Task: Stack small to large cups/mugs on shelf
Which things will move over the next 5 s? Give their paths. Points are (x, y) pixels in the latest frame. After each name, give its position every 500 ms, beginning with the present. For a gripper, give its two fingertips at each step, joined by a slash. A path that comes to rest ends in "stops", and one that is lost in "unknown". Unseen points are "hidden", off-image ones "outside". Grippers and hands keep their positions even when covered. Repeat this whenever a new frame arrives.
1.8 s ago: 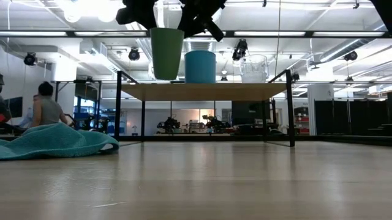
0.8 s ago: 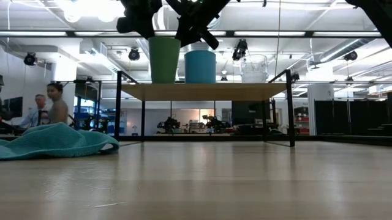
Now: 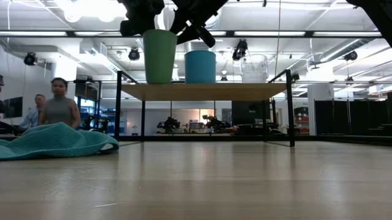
robot's left gripper: (155, 41)/(155, 40) (157, 42)/(157, 41) (162, 28)/(163, 27) outside (155, 23)/(155, 21) (156, 45)/(156, 44) (161, 43)/(161, 42) (156, 27)/(156, 25) (161, 25)/(161, 25) (164, 36)/(164, 36) (166, 41)/(166, 41)
robot's right gripper: (166, 42)/(170, 46) (167, 44)/(172, 48) (170, 29)/(174, 33) outside/(180, 2) outside outside outside outside outside outside outside

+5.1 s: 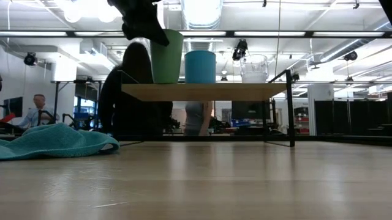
robot's left gripper: (166, 41)/(166, 41) (165, 44)/(165, 44) (163, 49)/(163, 49) (165, 41)/(165, 41) outside outside outside outside (67, 21)/(67, 21) (71, 36)/(71, 36) (71, 36)/(71, 36)
robot's right gripper: outside outside outside outside outside outside outside outside outside outside (293, 11)/(291, 16)

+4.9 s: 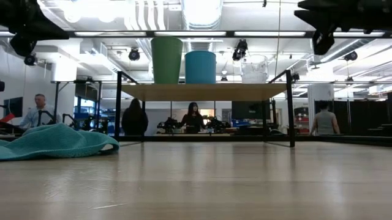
robot's left gripper: (71, 36)/(71, 36) (73, 43)/(73, 43) (86, 60)/(86, 60) (92, 74)/(92, 74) (91, 78)/(91, 78) (90, 79)/(90, 79) (91, 79)/(91, 79) (93, 72)/(93, 72) (94, 58)/(94, 58) (94, 63)/(94, 63) (95, 73)/(95, 73)
robot's right gripper: (290, 10)/(288, 15) (301, 23)/(298, 29) (304, 31)/(302, 36) (304, 40)/(301, 46) (303, 55)/(301, 61) (302, 67)/(301, 72) stops

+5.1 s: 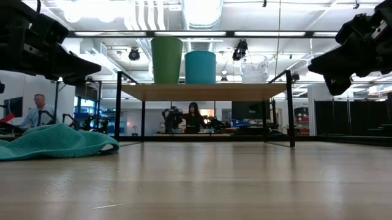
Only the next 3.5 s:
robot's right gripper: (304, 68)/(302, 72) (308, 73)/(305, 76) (308, 89)/(305, 92) (307, 78)/(304, 82) (308, 67)/(305, 72) stops

